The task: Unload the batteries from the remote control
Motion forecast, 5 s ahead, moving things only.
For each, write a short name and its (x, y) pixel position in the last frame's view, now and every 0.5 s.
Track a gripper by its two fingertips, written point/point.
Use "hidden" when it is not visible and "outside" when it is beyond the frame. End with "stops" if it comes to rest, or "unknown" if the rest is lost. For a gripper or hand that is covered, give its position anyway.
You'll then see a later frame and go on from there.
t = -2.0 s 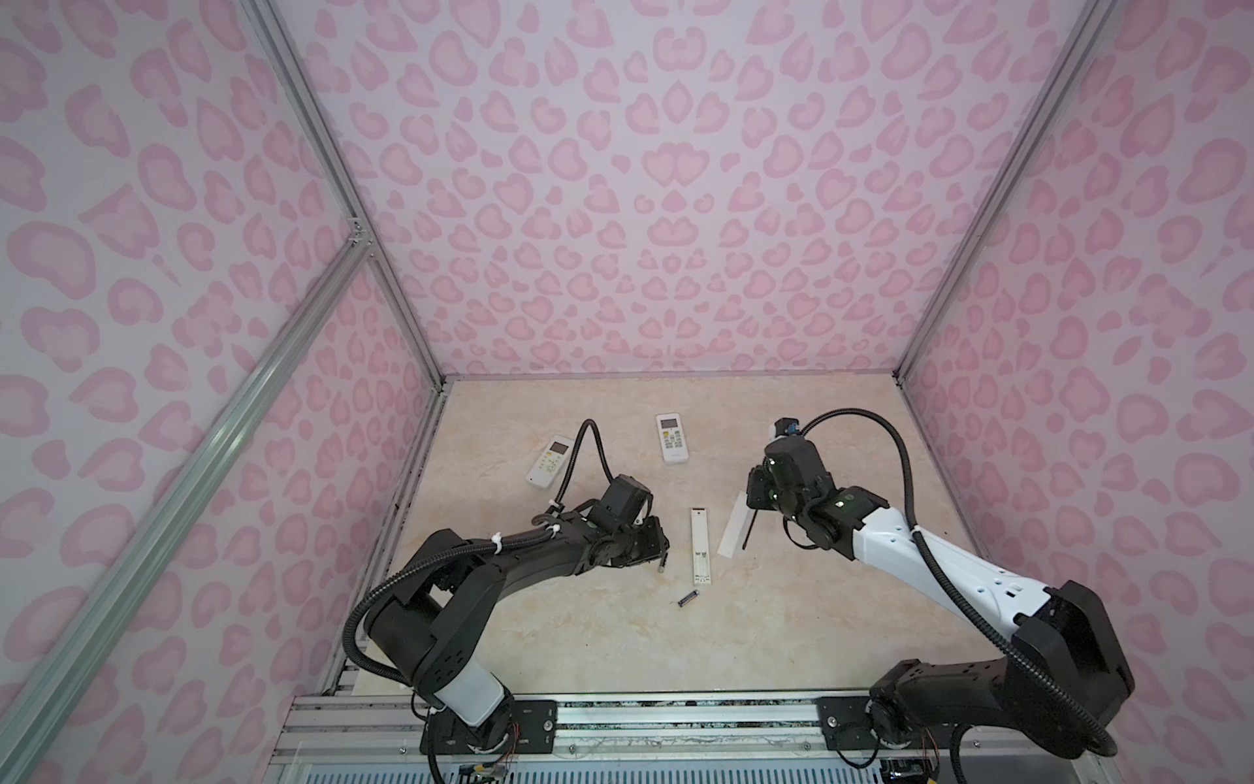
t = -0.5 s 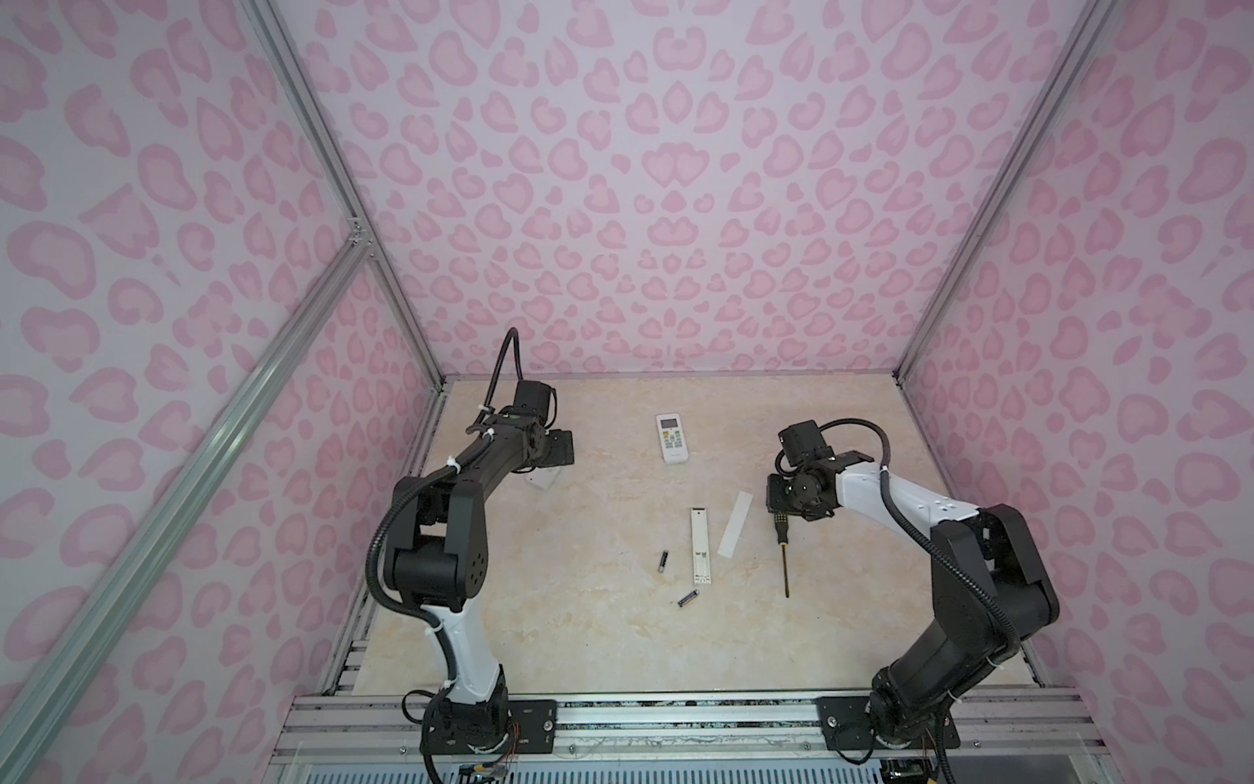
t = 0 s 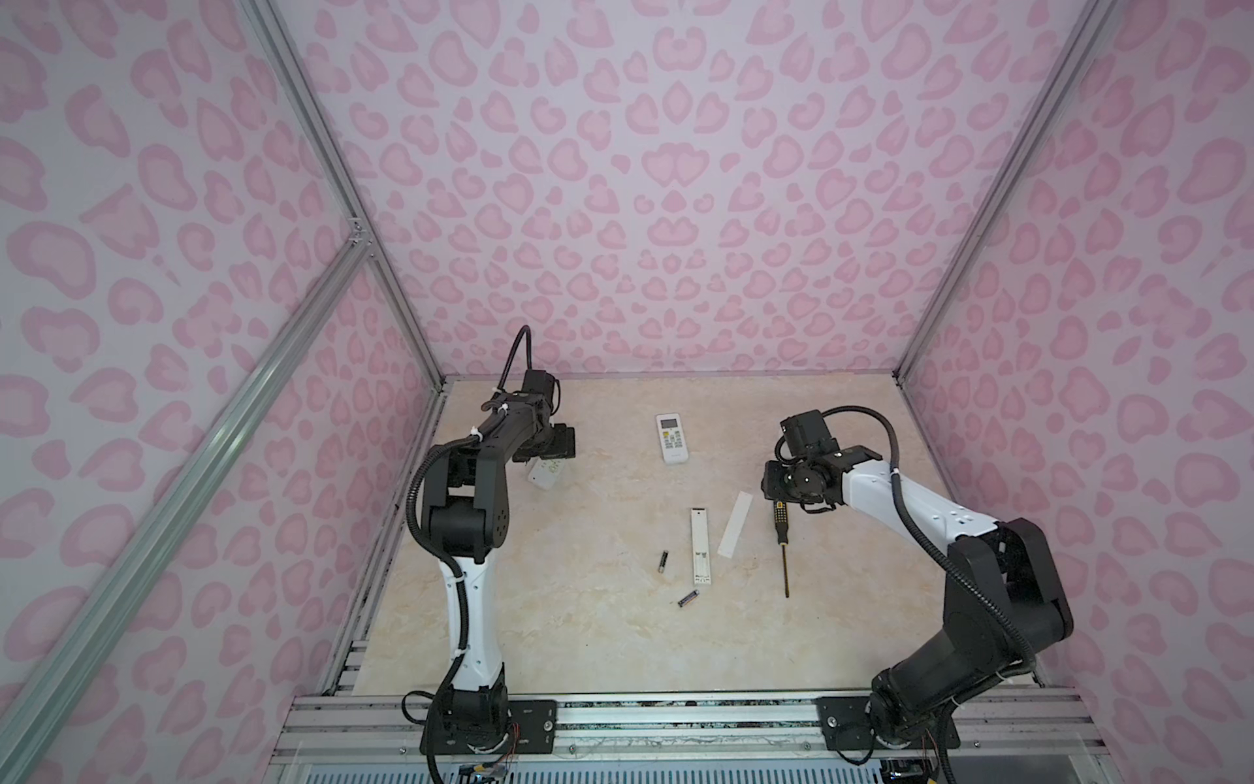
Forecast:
white remote control: (547, 466) (548, 475) (556, 495) (582, 523) (607, 530) (611, 529) (614, 523) (606, 509) (590, 501) (587, 517) (586, 514)
robot's left gripper: (533, 455)/(568, 452) (540, 464)/(562, 461) (546, 486)/(568, 479) (577, 518)/(598, 506) (599, 520)/(619, 508) (603, 519)/(623, 506) (599, 512)/(624, 498) (573, 481)/(597, 467) (564, 493)/(583, 473) (570, 508)/(579, 494) (578, 502)/(581, 496)
robot's right gripper: (762, 486)/(783, 489) (763, 481)/(782, 484) (742, 494)/(760, 495) (651, 527)/(668, 525) (618, 539)/(634, 539) (614, 540)/(621, 541) (615, 536)/(620, 536) (628, 528)/(634, 526) (615, 528)/(620, 523) (613, 534)/(617, 529) (607, 540)/(623, 519)

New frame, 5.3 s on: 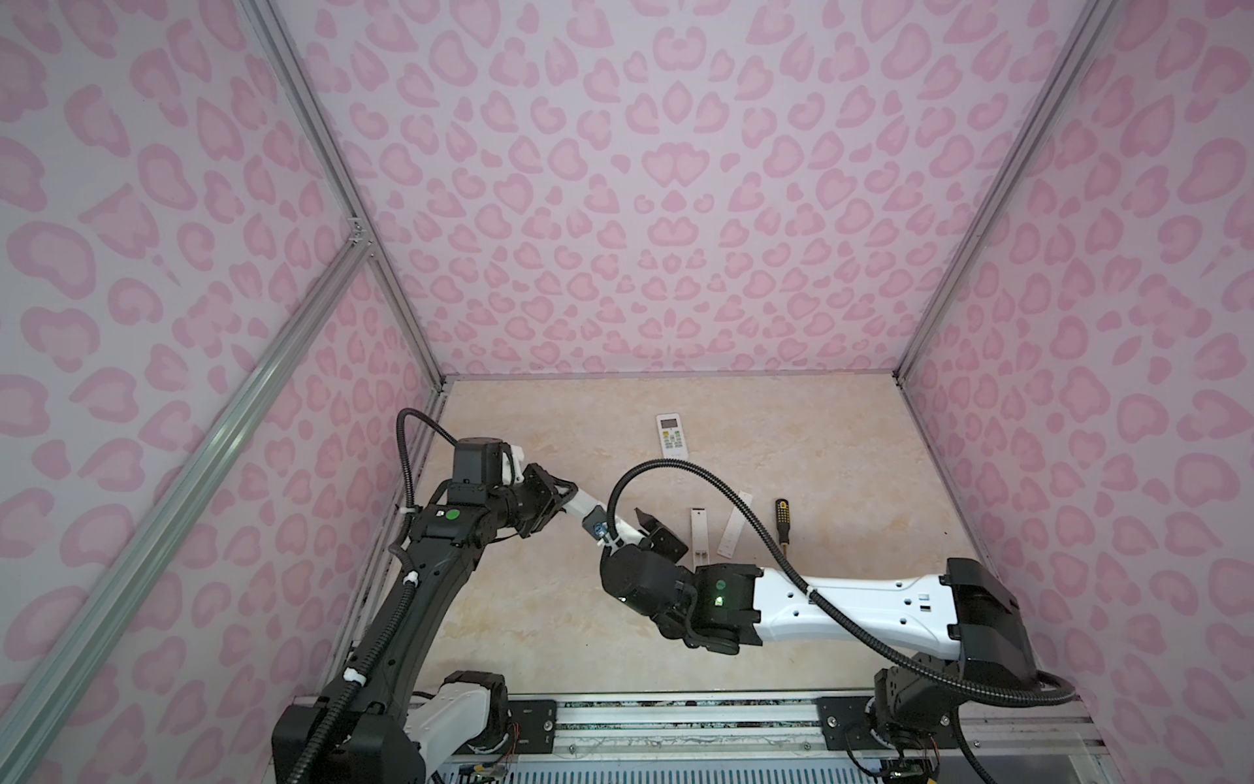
white remote control: (584, 510) (592, 493) (594, 476) (592, 477) (594, 478) (596, 479) (596, 483) (598, 488) (600, 490) (604, 513) (609, 523)
small white battery cover: hidden (615, 506) (620, 487) (618, 486) (620, 487) (621, 488) (622, 491) (626, 492) (639, 480) hidden hidden
yellow battery: hidden hidden hidden hidden hidden hidden hidden hidden (629, 506) (629, 529) (631, 541)
black and silver battery: hidden hidden hidden hidden hidden hidden hidden hidden (623, 502) (625, 525) (627, 537)
robot's left gripper: (571, 493)/(575, 488) (571, 471)/(574, 468) (571, 461)/(574, 458) (570, 463)/(572, 460) (574, 463)/(576, 460) (574, 464)/(576, 461) (575, 471)/(578, 468) (580, 475)/(583, 471) (583, 476)/(586, 473) (589, 496)/(592, 492) (595, 510)/(598, 505)
robot's right gripper: (616, 533)/(639, 511) (643, 495)/(666, 493) (614, 486)/(629, 488) (615, 484)/(624, 487) (623, 484)/(630, 486) (626, 484)/(631, 486) (626, 486)/(629, 488) (625, 482)/(627, 483) (637, 475)/(638, 476) (672, 475)/(673, 476) (663, 490)/(664, 490)

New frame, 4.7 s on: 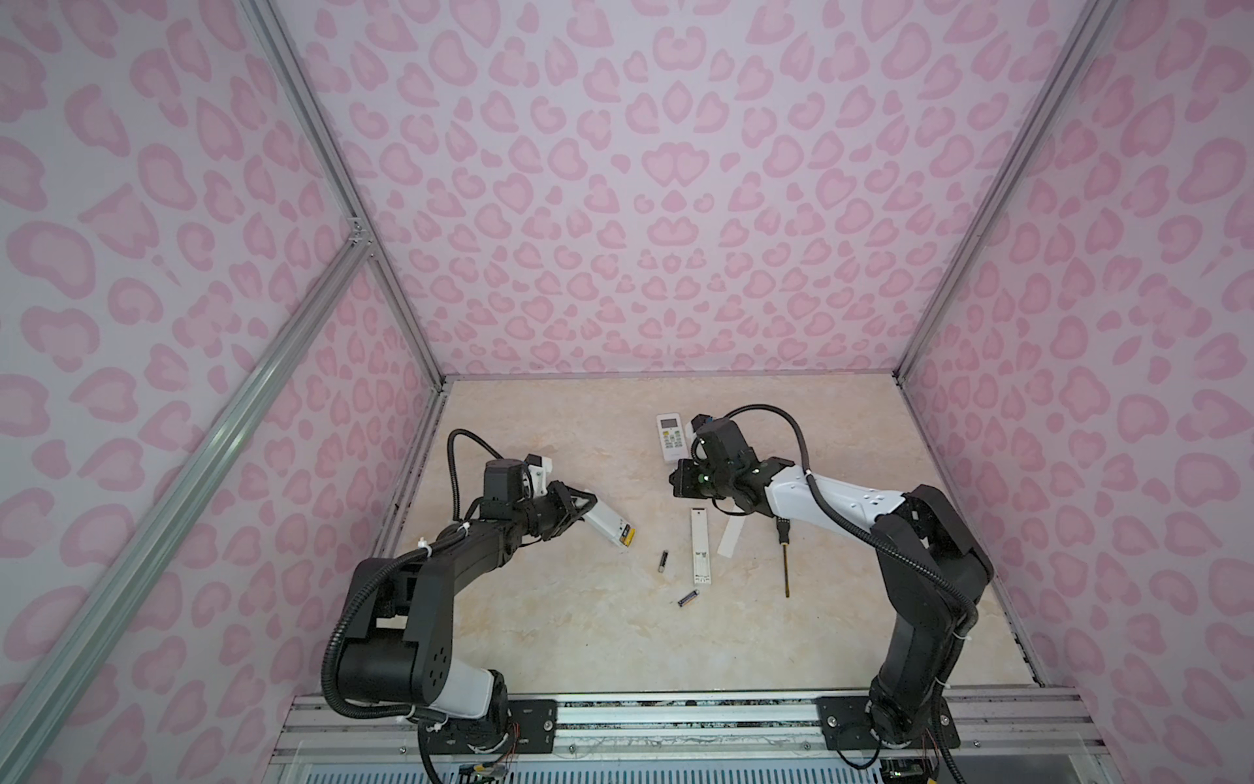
black and yellow screwdriver: (784, 545) (784, 545) (784, 545) (784, 545) (783, 544) (784, 536) (779, 514) (764, 489) (750, 474) (741, 473) (729, 472)
robot's left gripper: (592, 503)/(595, 499) (595, 510)/(599, 504) (572, 519)/(593, 502) (552, 503)/(587, 484) (564, 511)/(610, 506) (591, 532)/(634, 535) (637, 515)/(680, 523) (696, 508)/(733, 520) (752, 511)/(755, 512) (737, 504)/(738, 505) (723, 505)/(724, 505)
robot's right gripper: (670, 480)/(671, 480) (664, 497)/(666, 496) (657, 498)/(674, 493) (717, 483)/(740, 481) (772, 523)/(795, 525) (780, 526)/(784, 526) (782, 488)/(789, 489) (749, 462)/(756, 464) (759, 462)/(766, 465) (745, 446)/(764, 456) (728, 444)/(732, 446)

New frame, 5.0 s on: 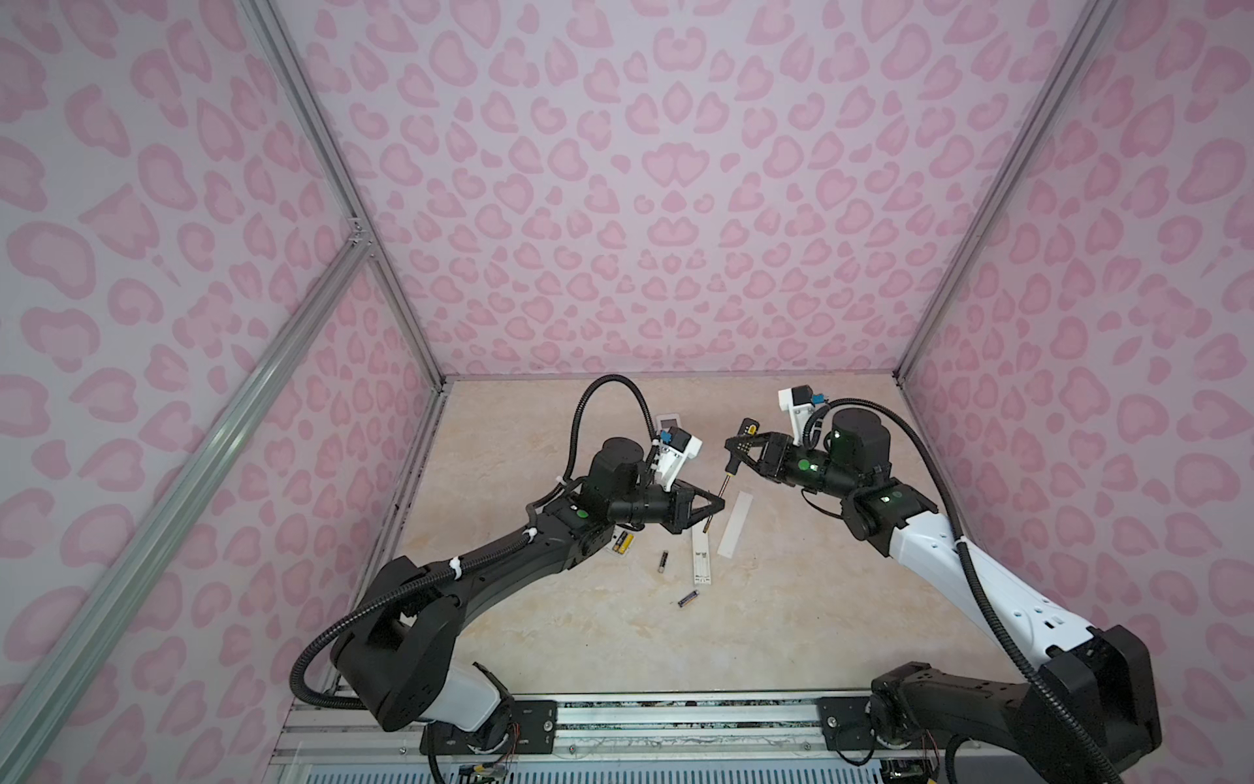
black and yellow screwdriver: (729, 472) (699, 473) (668, 475) (645, 486) (627, 496) (619, 500) (616, 505) (615, 507) (620, 503) stops
robot's left gripper: (723, 505)/(724, 505) (683, 504)/(701, 512) (593, 551)/(611, 540) (602, 529)/(615, 520) (598, 519)/(612, 509) (588, 541)/(601, 532) (595, 553)/(606, 545) (608, 557)/(612, 554) stops
robot's right gripper: (728, 444)/(732, 446) (712, 441)/(718, 442) (661, 458)/(670, 456) (639, 467)/(648, 464) (619, 480)/(627, 474) (609, 487)/(617, 479) (605, 493)/(612, 486) (606, 499)/(613, 491) (613, 488)/(620, 483) stops

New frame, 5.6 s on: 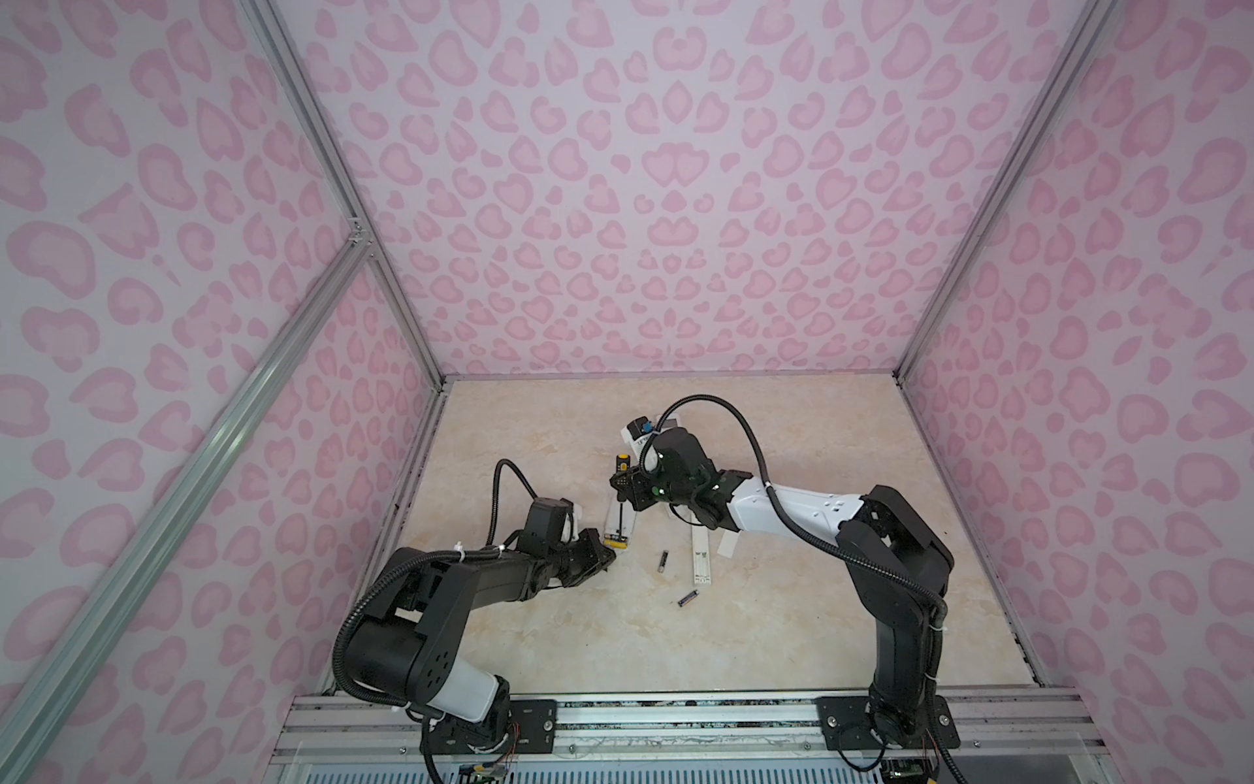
yellow battery: (615, 545) (615, 545) (615, 545) (621, 547) (650, 560) (662, 564) stops

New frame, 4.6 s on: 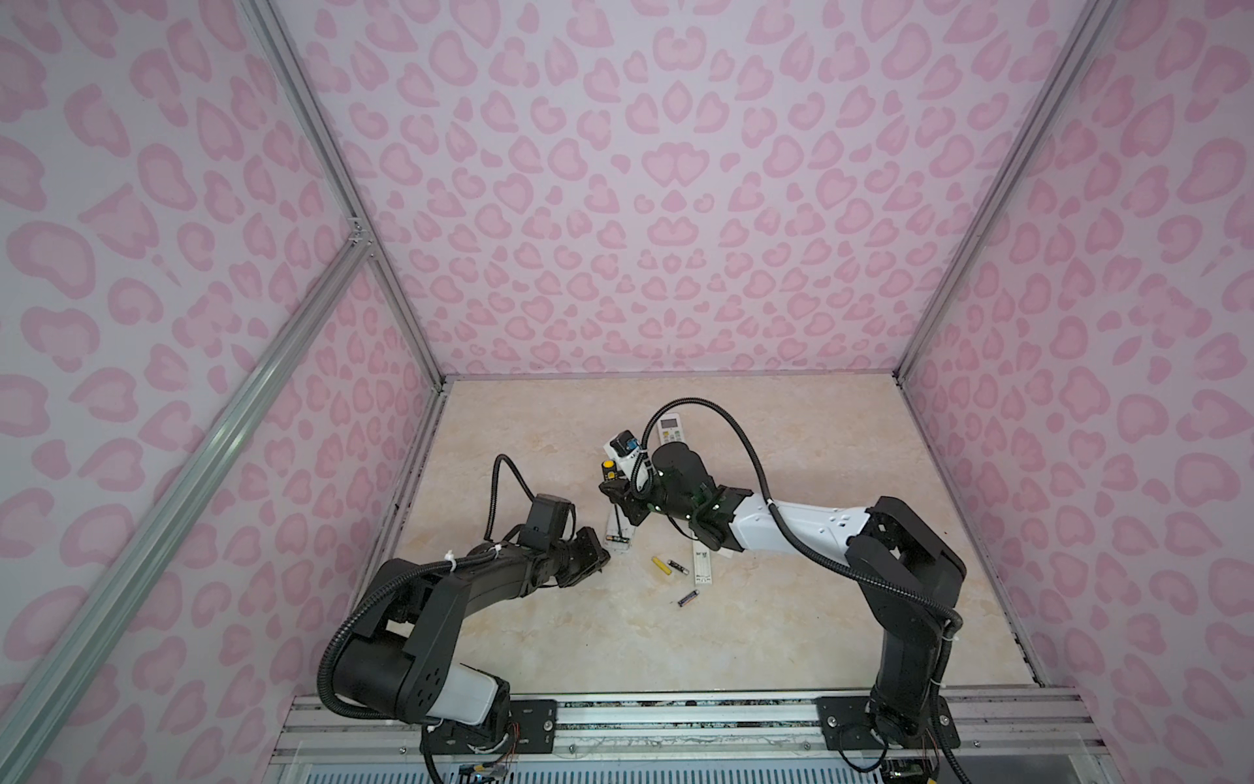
black and yellow screwdriver: (615, 500) (605, 500) (602, 500) (603, 506) (604, 512) (607, 517) (604, 527) (602, 534) (604, 525) (606, 516) (607, 513)
robot's right gripper: (603, 487)/(610, 480) (594, 483)/(602, 476) (589, 485)/(596, 478) (587, 492)/(594, 484) (593, 497)/(600, 489) (596, 507)/(604, 499) (586, 512)/(594, 503) (586, 524)/(592, 514) (594, 509)/(602, 500) (598, 494)/(606, 486) (592, 495)/(600, 487)

